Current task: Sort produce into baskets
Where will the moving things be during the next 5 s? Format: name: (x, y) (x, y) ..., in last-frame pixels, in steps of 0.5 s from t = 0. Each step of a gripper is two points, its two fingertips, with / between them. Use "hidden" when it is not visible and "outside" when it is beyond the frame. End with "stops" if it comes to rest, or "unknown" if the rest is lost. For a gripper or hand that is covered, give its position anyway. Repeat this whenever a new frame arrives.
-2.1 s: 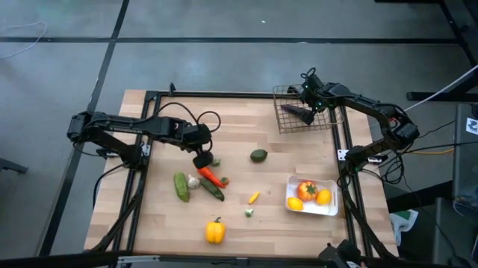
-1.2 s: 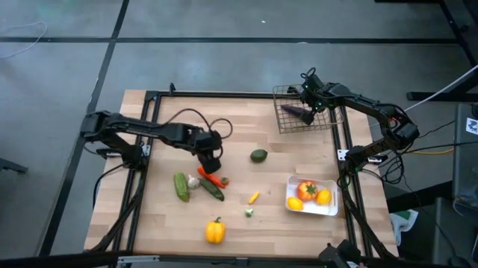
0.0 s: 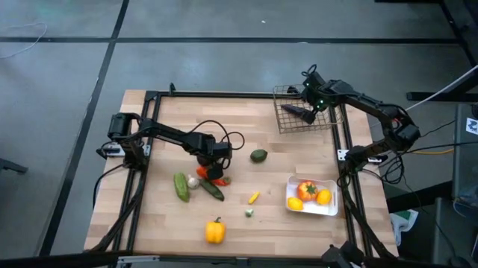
small light green sprout: hidden hidden hidden hidden (267, 141) hidden hidden hidden hidden hidden (280, 121)
robot's left gripper: (215, 154)/(218, 166) (217, 156)/(220, 164) (221, 159)/(222, 163) (240, 159)/(241, 162) (269, 138)/(271, 142) (279, 109)/(281, 112) (286, 101)/(289, 104) (286, 102)/(289, 105) (285, 102)/(288, 104) (285, 102)/(290, 107) (269, 99)/(273, 106)
robot's right gripper: (307, 115)/(318, 103) (299, 116)/(307, 103) (293, 130)/(297, 115) (284, 140)/(284, 122) (282, 143)/(282, 124) (277, 133)/(278, 112) (277, 133)/(278, 112) (277, 133)/(278, 112) (277, 133)/(278, 112) (277, 133)/(278, 113) (278, 142)/(278, 122)

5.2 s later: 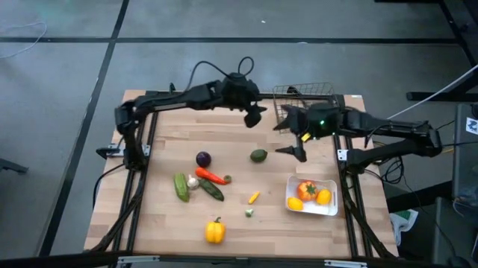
robot's left gripper: (262, 101)/(266, 109) (249, 119)/(251, 130) (237, 140)/(239, 150) (231, 146)/(234, 156) stops
robot's right gripper: (275, 151)/(273, 131) (265, 162)/(265, 142) (262, 163)/(262, 145) (258, 163)/(258, 146) (259, 162)/(259, 150) (265, 165)/(265, 155) (278, 183)/(276, 172) (304, 191)/(304, 179) (326, 202)/(326, 189) (328, 206)/(327, 190) (325, 201)/(325, 182)

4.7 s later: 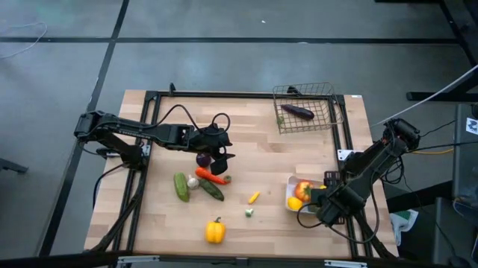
small yellow corn cob: (254, 197) (254, 197) (254, 197) (254, 197) hidden hidden hidden hidden hidden (294, 98) (292, 106)
robot's left gripper: (233, 146)/(235, 156) (233, 146)/(235, 155) (237, 151)/(238, 162) (233, 169)/(232, 180) (223, 187)/(222, 198) (221, 192)/(219, 203) stops
robot's right gripper: (328, 207)/(328, 189) (314, 199)/(313, 180) (269, 202)/(267, 182) (258, 204)/(254, 186) (257, 200)/(254, 187) (258, 200)/(256, 193) (258, 197)/(258, 195) (265, 178)/(265, 176) (278, 131)/(278, 129) (297, 106)/(298, 105) (302, 104)/(304, 99)

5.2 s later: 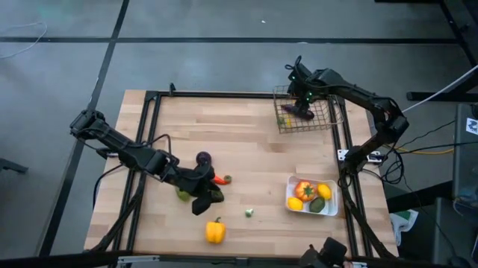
robot's left gripper: (220, 190)/(222, 200) (204, 203)/(210, 209) (193, 219)/(204, 221) (201, 224)/(214, 223) (211, 225)/(221, 227) (206, 227)/(220, 230) (202, 226)/(218, 228) (209, 230)/(225, 231) (211, 230)/(226, 232) (211, 230)/(227, 230) (209, 233)/(225, 235)
robot's right gripper: (300, 105)/(305, 98) (298, 107)/(303, 99) (297, 108)/(302, 100) (296, 107)/(301, 99) (294, 106)/(300, 98) (293, 104)/(298, 96) (291, 102)/(297, 94) (291, 102)/(296, 94) (288, 99)/(294, 91) stops

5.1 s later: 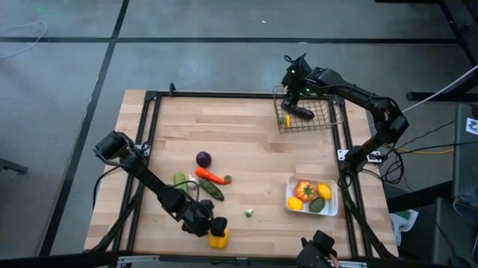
yellow bell pepper: (218, 237) (218, 236) (220, 234) (231, 219) (251, 176) (262, 118) (279, 98) (289, 106) (295, 109) (300, 112) (303, 114)
robot's left gripper: (208, 234)/(224, 236) (209, 234)/(225, 236) (212, 234)/(223, 235) (223, 220)/(234, 223) (245, 174)/(253, 180) (258, 116)/(264, 124) (273, 96)/(281, 103) (283, 107)/(291, 112) (282, 107)/(290, 111) (281, 107)/(291, 112) (285, 108)/(294, 114)
robot's right gripper: (287, 97)/(293, 89) (287, 97)/(293, 89) (281, 102)/(286, 94) (278, 112)/(281, 103) (279, 131)/(281, 120) (280, 158)/(279, 146) (278, 164)/(277, 151) stops

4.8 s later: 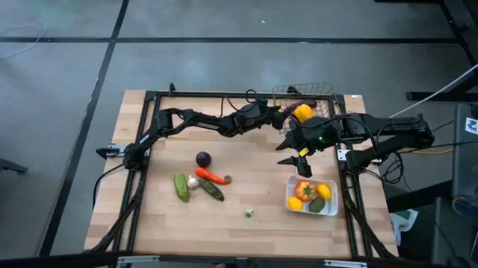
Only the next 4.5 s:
robot's left gripper: (281, 107)/(291, 111) (286, 106)/(293, 114) (263, 113)/(268, 128) (233, 135)/(238, 153) (221, 161)/(223, 179) (217, 176)/(218, 195) stops
robot's right gripper: (278, 163)/(277, 151) (278, 163)/(277, 151) (278, 164)/(276, 152) (272, 173)/(271, 161) (265, 196)/(262, 184) (259, 215)/(255, 204) (253, 219)/(249, 208) (251, 220)/(247, 209) stops

